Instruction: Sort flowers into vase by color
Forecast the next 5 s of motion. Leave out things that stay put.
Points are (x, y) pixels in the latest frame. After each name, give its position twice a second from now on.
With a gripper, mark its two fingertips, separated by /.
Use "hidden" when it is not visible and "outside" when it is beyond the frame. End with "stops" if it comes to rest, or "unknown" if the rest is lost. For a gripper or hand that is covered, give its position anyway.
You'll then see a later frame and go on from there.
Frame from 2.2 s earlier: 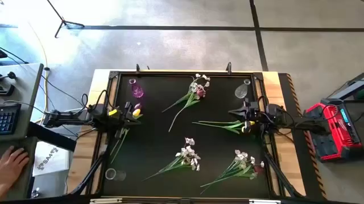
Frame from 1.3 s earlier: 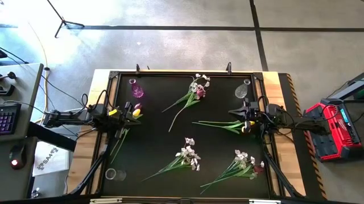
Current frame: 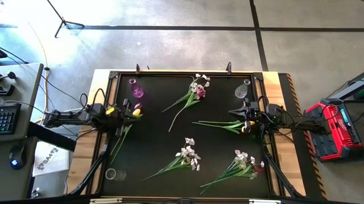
left gripper: (141, 120)/(141, 119) (142, 115)/(142, 114) (144, 109)/(144, 107) (154, 109)/(155, 107) (181, 111)/(182, 108) (201, 115)/(202, 111) (208, 121)/(211, 116) (208, 124)/(212, 117) (205, 124)/(209, 117) (203, 124)/(207, 117) (203, 122)/(206, 116)
right gripper: (228, 112)/(228, 111) (229, 110)/(229, 109) (236, 102)/(236, 100) (239, 97)/(240, 96) (232, 107)/(232, 105) (229, 114)/(229, 113) (229, 119)/(229, 117) (227, 124)/(227, 121) (222, 125)/(221, 120) (219, 125)/(218, 120) (217, 124)/(216, 121)

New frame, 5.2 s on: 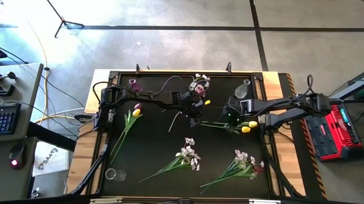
yellow tulip: (231, 124) (231, 123) (231, 123) (225, 124) (224, 117) (227, 105) (229, 93) (231, 86) (233, 82) (235, 83) (237, 88)
left gripper: (202, 122)/(206, 115) (204, 120)/(207, 113) (206, 117)/(208, 112) (209, 120)/(211, 117) (212, 116)/(213, 114) (214, 108)/(215, 106) (216, 100)/(217, 98) (219, 96)/(219, 94) (221, 94)/(221, 92) (224, 95)/(224, 92) (226, 101)/(225, 98)
right gripper: (217, 124)/(216, 121) (214, 125)/(213, 122) (212, 125)/(211, 123) (209, 122)/(209, 119) (213, 116)/(212, 112) (222, 109)/(220, 104) (230, 102)/(228, 96) (234, 99)/(230, 92) (233, 98)/(229, 91) (233, 97)/(228, 91) (231, 94)/(228, 90)

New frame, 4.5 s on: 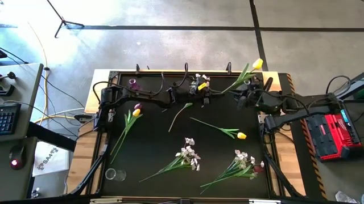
yellow tulip: (235, 83) (237, 88) (238, 93) (240, 91) (244, 83) (253, 67) (255, 62) (258, 60) (258, 60) (253, 66) (247, 72)
left gripper: (224, 95)/(224, 92) (226, 101)/(225, 98) (223, 108)/(222, 105) (212, 104)/(213, 100) (204, 103)/(205, 98) (199, 106)/(201, 101) (196, 107)/(200, 101) (196, 107)/(200, 101) (197, 108)/(200, 103) (198, 116)/(202, 110) (203, 119)/(207, 113)
right gripper: (233, 97)/(228, 91) (231, 94)/(228, 90) (229, 95)/(228, 93) (232, 97)/(231, 95) (236, 92)/(235, 89) (243, 76)/(242, 73) (245, 69)/(244, 67) (247, 66)/(247, 64) (248, 66)/(247, 64) (242, 71)/(242, 69) (243, 72)/(241, 67)

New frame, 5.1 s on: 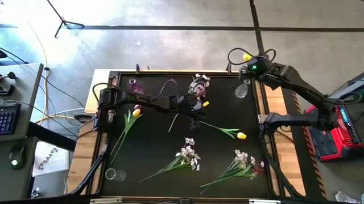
yellow tulip: (221, 129) (221, 129) (221, 129) (221, 128) (221, 128) (222, 122) (223, 113) (224, 103) (226, 88) (227, 71) (228, 86)
left gripper: (204, 120)/(208, 114) (212, 126)/(216, 120) (209, 127)/(212, 121) (209, 126)/(211, 122) (209, 125)/(211, 122) (210, 120)/(211, 118) (212, 113)/(212, 111) (213, 106)/(213, 105) (214, 93)/(214, 92) (213, 82)/(213, 80) (213, 97)/(213, 95)
right gripper: (243, 73)/(241, 67) (246, 80)/(243, 74) (245, 97)/(242, 91) (241, 108)/(238, 100) (237, 118)/(235, 110) (235, 123)/(233, 115) (235, 124)/(233, 116) (234, 126)/(232, 118) (234, 124)/(232, 116) (233, 115)/(232, 108) (228, 106)/(224, 98)

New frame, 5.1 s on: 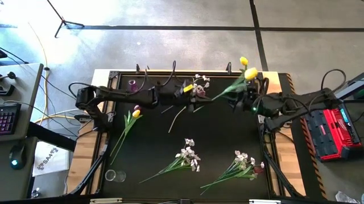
yellow tulip: (229, 90) (227, 96) (237, 95) (260, 81) (267, 72) (267, 68) (260, 69) (254, 71) (254, 75) (255, 79) (255, 79)
left gripper: (213, 101)/(213, 99) (212, 108)/(211, 105) (205, 114)/(205, 109) (204, 115)/(204, 111) (204, 115)/(204, 111) (203, 113)/(203, 109) (203, 110)/(203, 106) (202, 110)/(202, 106) (197, 109)/(199, 105) (185, 110)/(189, 107) (165, 117)/(171, 114)
right gripper: (226, 104)/(222, 96) (222, 100)/(220, 96) (232, 98)/(231, 97) (249, 88)/(249, 86) (254, 80)/(254, 78) (255, 76)/(254, 74) (248, 77)/(247, 74) (241, 77)/(240, 73) (245, 76)/(244, 68) (248, 81)/(245, 73) (238, 91)/(235, 84)

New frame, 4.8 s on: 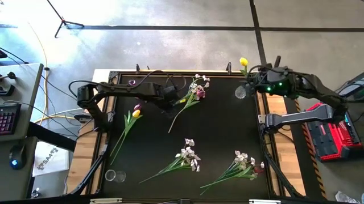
yellow tulip: (126, 133) (126, 133) (128, 133) (130, 133) (142, 128) (168, 117) (193, 107) (208, 106) (208, 105) (208, 105) (230, 91)
left gripper: (176, 114)/(180, 111) (150, 121)/(157, 118) (145, 122)/(150, 120) (140, 123)/(143, 121) (146, 118)/(148, 117) (169, 106)/(170, 104) (192, 93)/(192, 91) (207, 92)/(206, 90) (207, 92)/(206, 90) (209, 92)/(205, 86) (209, 90)/(208, 83)
right gripper: (242, 88)/(239, 80) (233, 96)/(230, 89) (229, 98)/(227, 90) (226, 100)/(223, 92) (221, 103)/(219, 95) (213, 107)/(213, 100) (206, 112)/(208, 105) (206, 111)/(209, 104) (208, 109)/(209, 105) (208, 107)/(209, 105) (229, 95)/(230, 93)

